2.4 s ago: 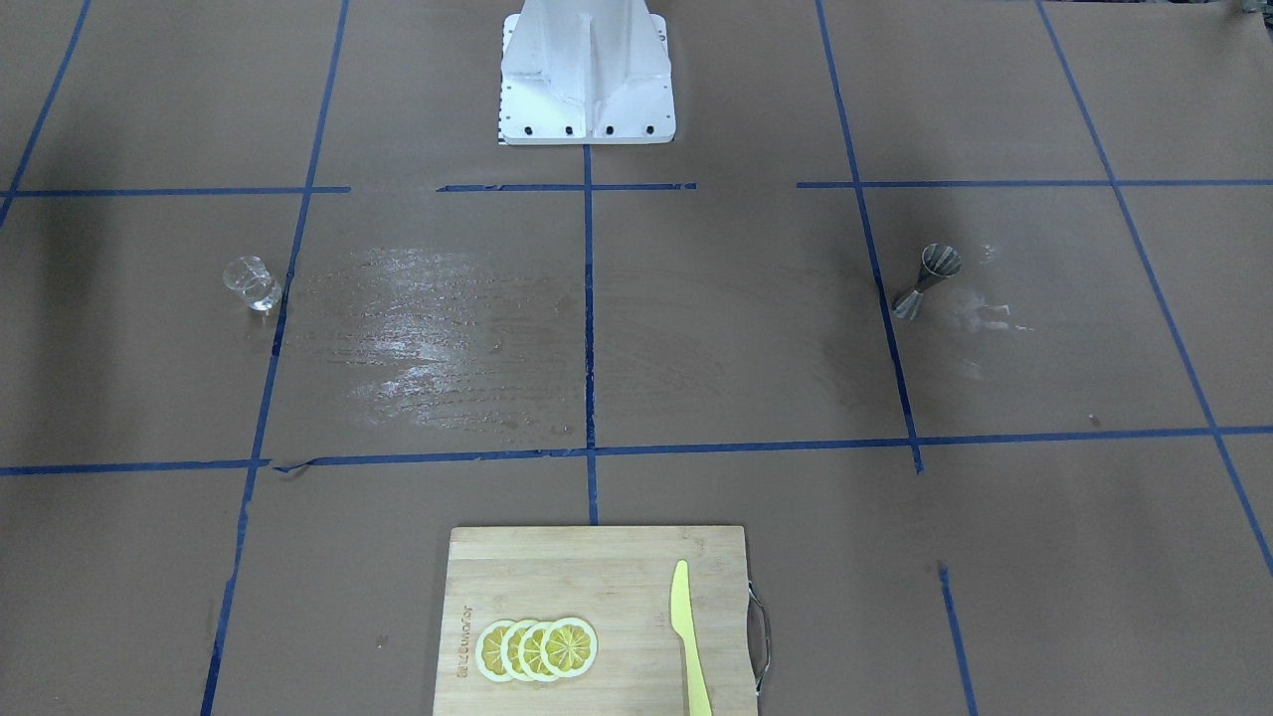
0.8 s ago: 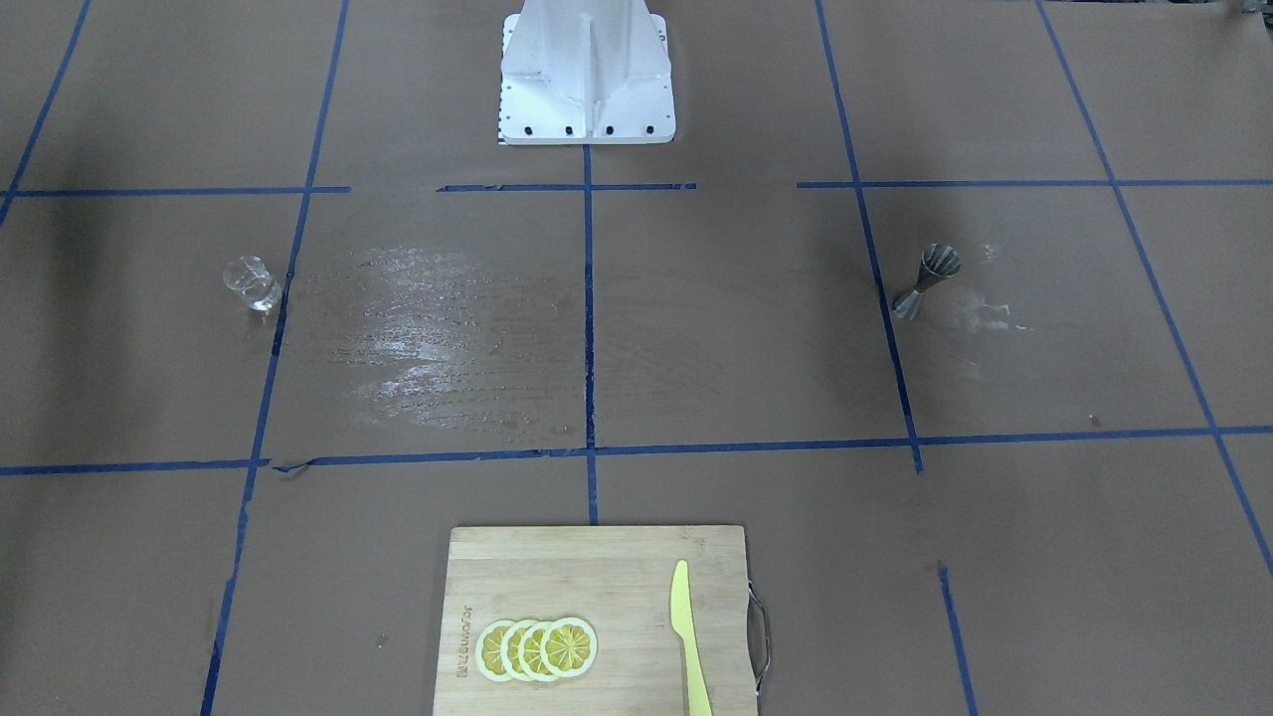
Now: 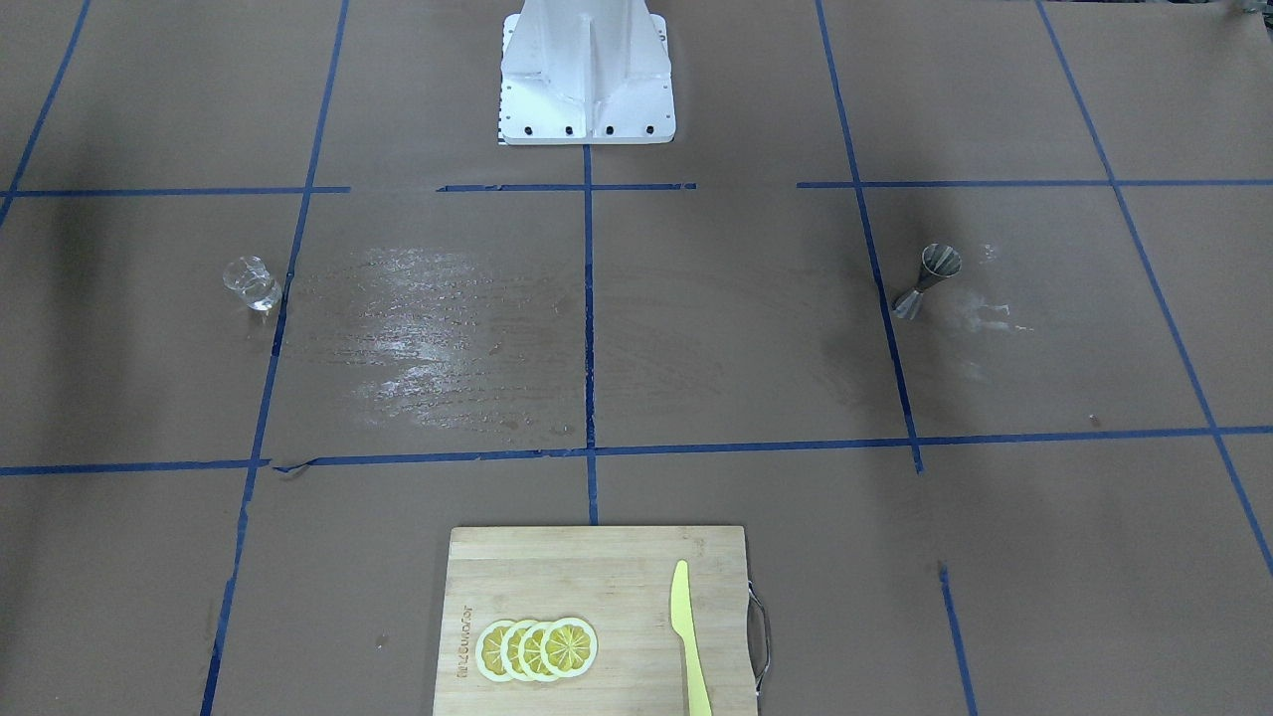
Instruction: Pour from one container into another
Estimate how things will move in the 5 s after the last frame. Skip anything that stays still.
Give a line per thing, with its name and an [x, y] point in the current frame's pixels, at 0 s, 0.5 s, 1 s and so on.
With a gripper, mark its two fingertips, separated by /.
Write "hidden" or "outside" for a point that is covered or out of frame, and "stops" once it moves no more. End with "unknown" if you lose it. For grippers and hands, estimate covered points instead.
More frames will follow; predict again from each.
robot's left gripper: outside [1239, 322]/[1161, 299] [1058, 308]/[981, 288] [1055, 267]/[982, 256] [1017, 255]/[939, 250] [988, 235]/[917, 234] [982, 236]/[919, 236] [979, 241]/[916, 241] [974, 251]/[911, 252] [954, 263]/[892, 265] [955, 271]/[892, 274]

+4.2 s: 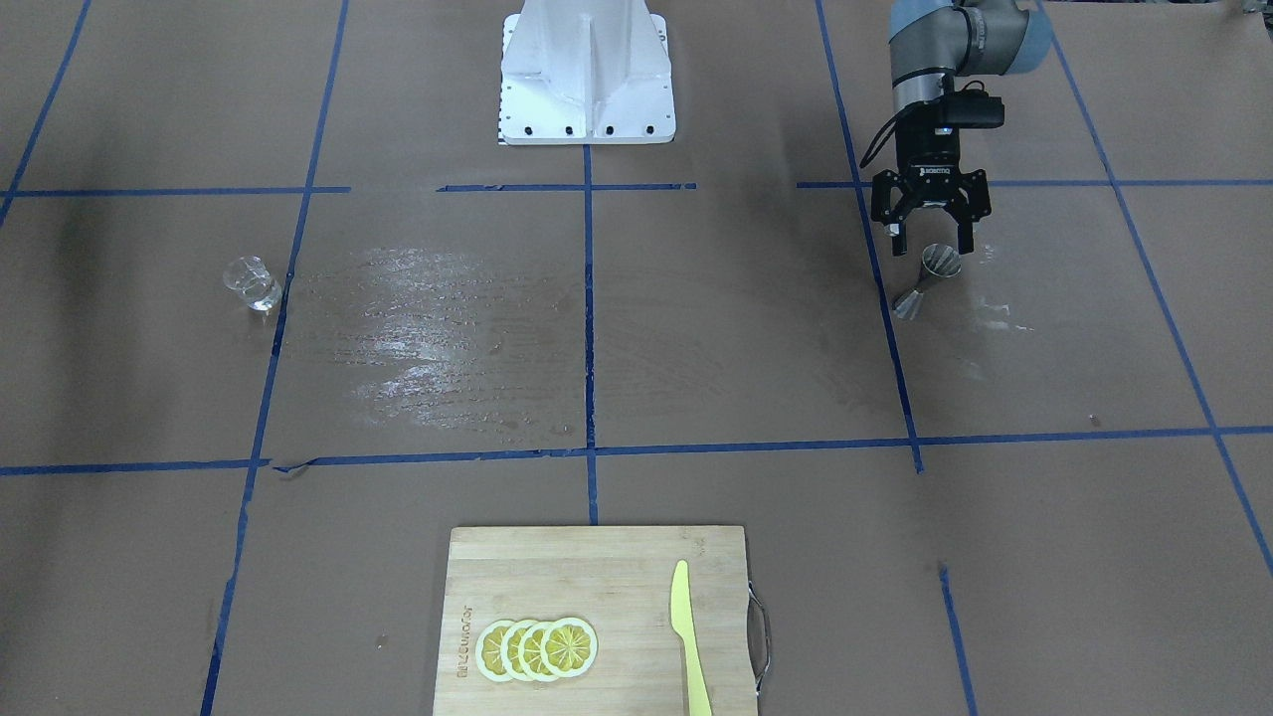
steel jigger: [927, 280] [927, 280] [927, 280] [927, 280] [931, 279] [936, 277] [909, 273] [870, 268] [835, 266] [807, 270] [793, 272]
robot's left gripper: [966, 255]/[904, 257] [953, 265]/[891, 268] [959, 275]/[898, 279] [972, 284]/[913, 290] [957, 292]/[907, 297] [939, 300]/[922, 301] [935, 297]/[920, 297] [894, 293]/[878, 292] [828, 291]/[812, 289] [797, 297]/[782, 295] [794, 298]/[778, 295]
robot's right gripper: outside outside outside outside outside outside outside [0, 272]/outside [179, 260]/[111, 297] [264, 249]/[195, 284] [309, 236]/[238, 256]

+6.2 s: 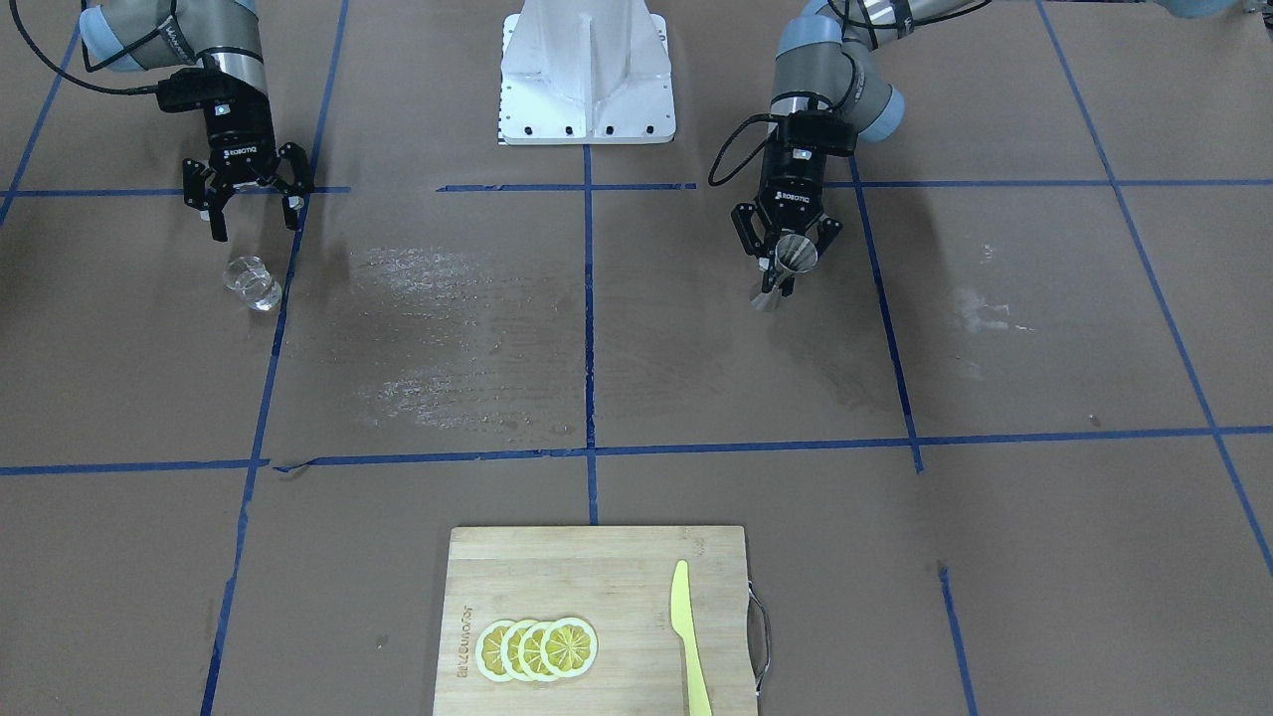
small clear glass cup: [253, 284] [253, 284] [253, 284] [253, 284] [255, 284] [261, 284] [280, 276] [304, 267] [394, 246] [484, 224] [517, 207]
steel jigger: [784, 271] [784, 271] [784, 271] [784, 271] [784, 271] [784, 271] [784, 271] [781, 270] [738, 261] [695, 252] [658, 257]
robot's left gripper: [784, 296]/[768, 293] [783, 296]/[767, 293] [783, 296]/[767, 293] [783, 296]/[767, 293] [782, 295]/[766, 293] [783, 296]/[767, 293] [783, 296]/[767, 293] [782, 295]/[766, 292] [755, 288]/[739, 285] [699, 276]/[682, 273] [665, 285]/[649, 281]
robot's right gripper: [295, 235]/[229, 246] [301, 244]/[235, 253] [296, 254]/[228, 262] [309, 273]/[241, 278] [301, 288]/[234, 292] [301, 298]/[246, 301] [292, 305]/[254, 306] [326, 288]/[284, 292] [434, 268]/[392, 274] [515, 241]/[471, 248] [547, 220]/[503, 229]

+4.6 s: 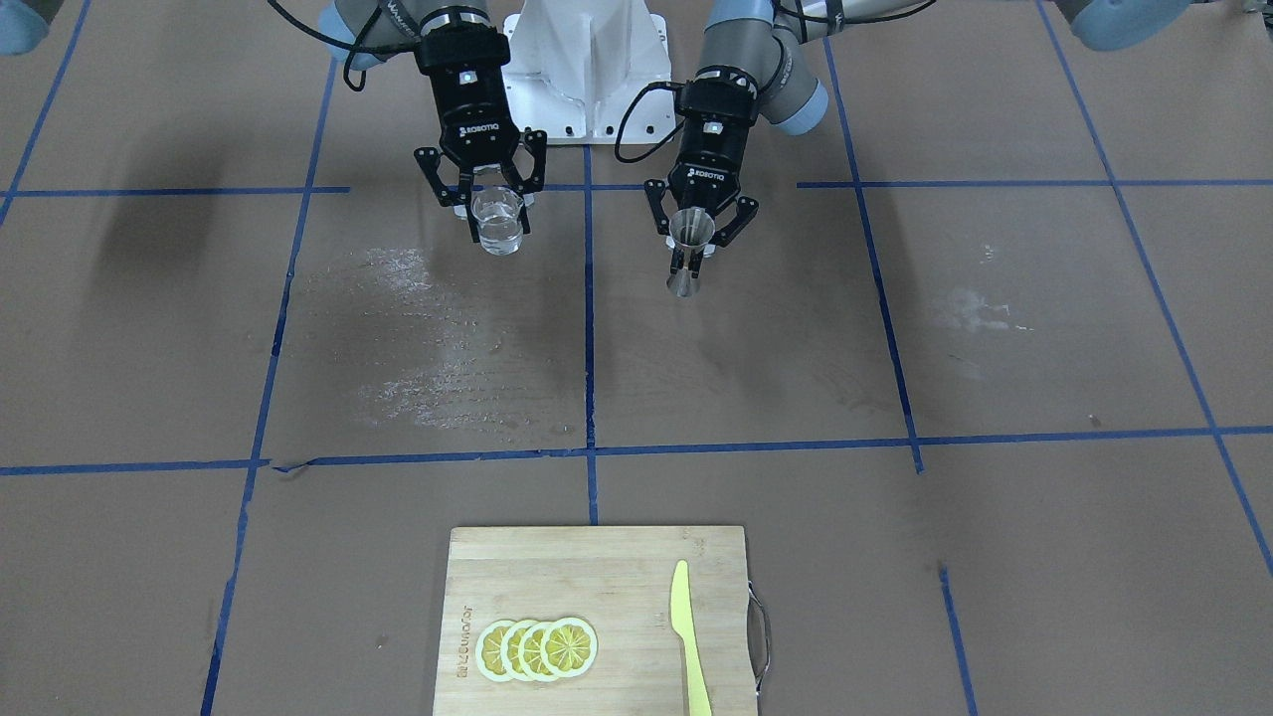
small clear glass cup: [497, 221] [521, 205] [528, 204] [533, 206] [540, 203] [542, 199] stops
steel jigger: [688, 251] [652, 258] [628, 260] [606, 262] [598, 261] [595, 260] stops
robot's left gripper: [693, 276]/[676, 273] [660, 284]/[644, 281] [617, 288]/[601, 284] [606, 290]/[590, 286] [603, 288]/[588, 284] stops
robot's right gripper: [522, 237]/[478, 244] [548, 218]/[504, 226] [562, 216]/[518, 222] [558, 221]/[515, 225] [560, 224]/[518, 226] [560, 216]/[522, 216] [552, 213]/[519, 211] stops

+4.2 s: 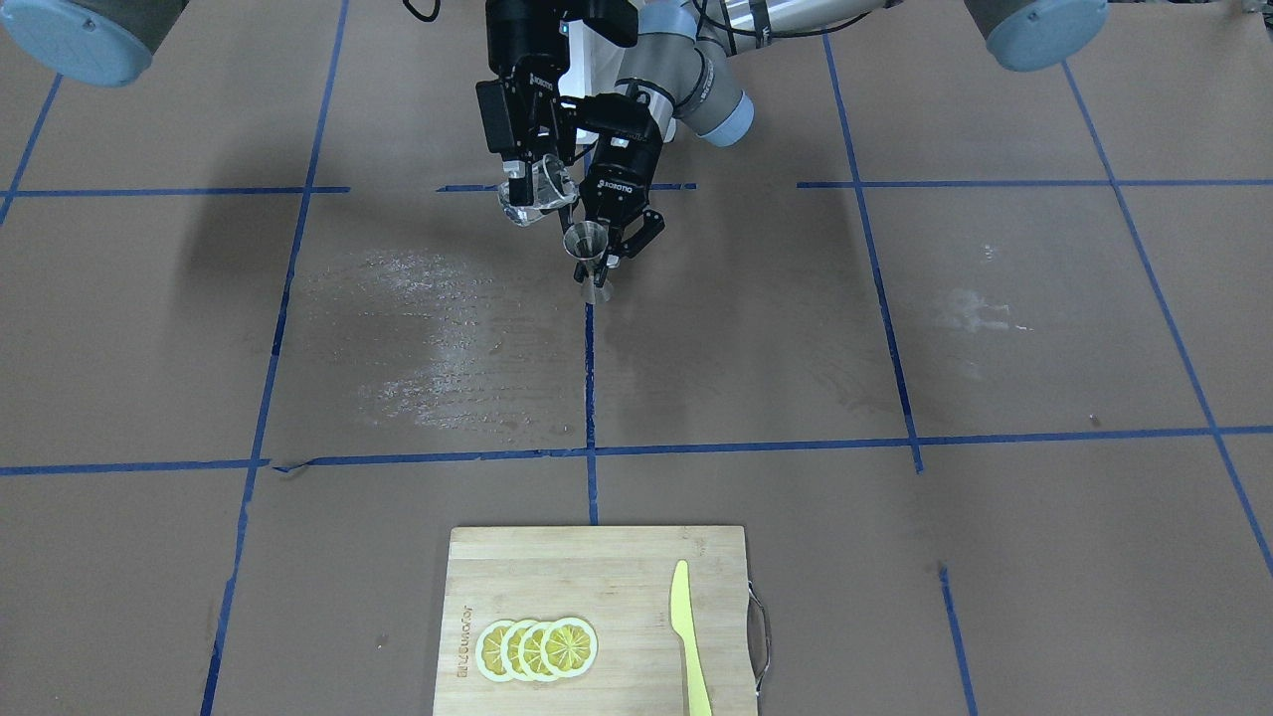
small clear glass cup: [537, 193] [538, 193] [539, 193] [540, 194] [541, 195] [514, 196] [466, 199] [417, 202] [380, 211] [353, 226] [327, 241]
steel jigger: [589, 259] [588, 258] [587, 257] [587, 257] [587, 257] [602, 255] [630, 251] [657, 248] [735, 250] [860, 257] [985, 265]
robot's left gripper: [595, 285]/[579, 281] [595, 285]/[579, 281] [594, 284]/[579, 280] [594, 283]/[579, 279] [594, 283]/[579, 279] [595, 283]/[579, 279] [599, 282]/[583, 278] [636, 272]/[620, 267] [722, 279]/[706, 273] [856, 289]/[840, 284] [998, 291]/[981, 288]
robot's right gripper: [549, 211]/[522, 208] [546, 212]/[522, 208] [547, 212]/[526, 206] [548, 214]/[530, 208] [547, 215]/[530, 209] [554, 214]/[524, 209] [548, 207]/[501, 209] [455, 212]/[405, 215] [386, 237]/[336, 238] [342, 257]/[294, 259] [338, 269]/[291, 270]

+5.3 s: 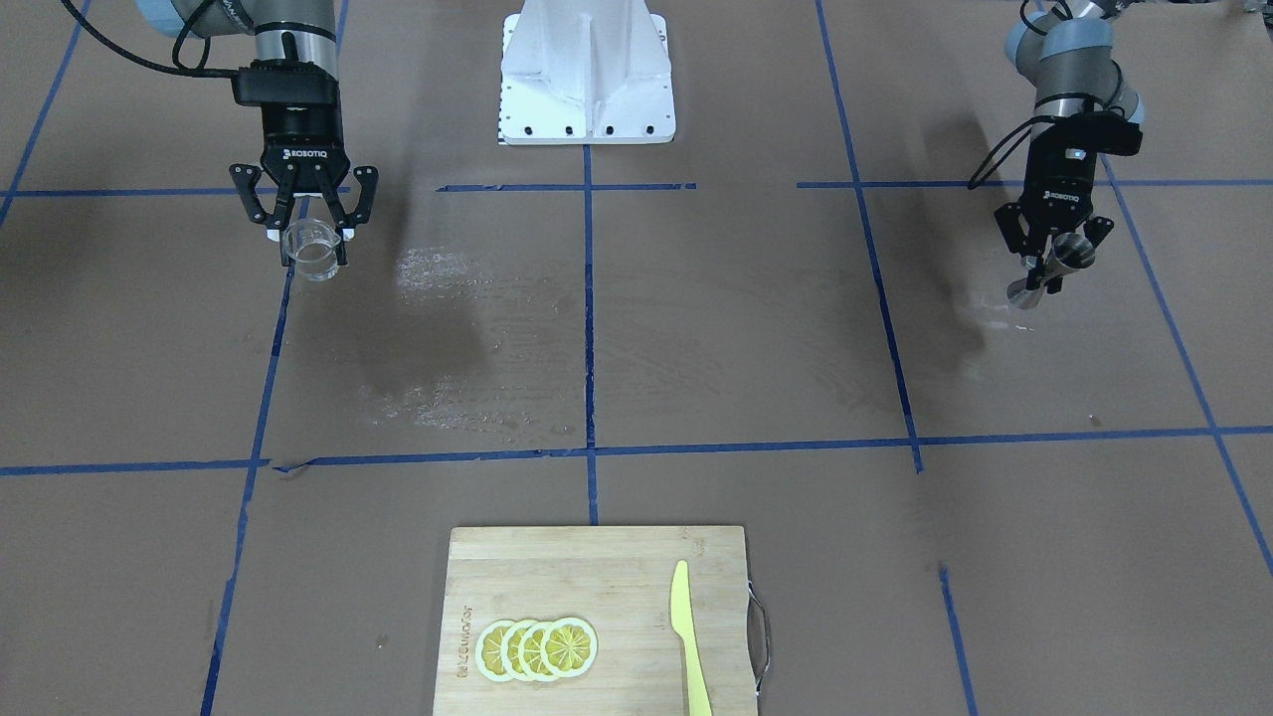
small clear glass cup: [312, 249] [315, 249] [317, 249] [320, 249] [324, 247] [328, 246] [331, 246] stops
steel jigger: [1052, 268] [1059, 271] [1055, 274] [1030, 280] [1019, 287] [1013, 290] stops
robot's left gripper: [1049, 294]/[1033, 291] [1076, 291]/[1059, 288] [1050, 300]/[1034, 297] [1028, 305]/[1012, 302] [1012, 313]/[997, 309] [1009, 313]/[994, 309] [1005, 313]/[990, 309] stops
robot's right gripper: [339, 270]/[292, 272] [342, 271]/[295, 272] [343, 271]/[296, 272] [345, 270]/[298, 272] [349, 269]/[303, 271] [354, 267]/[307, 270] [358, 266]/[311, 269] stops

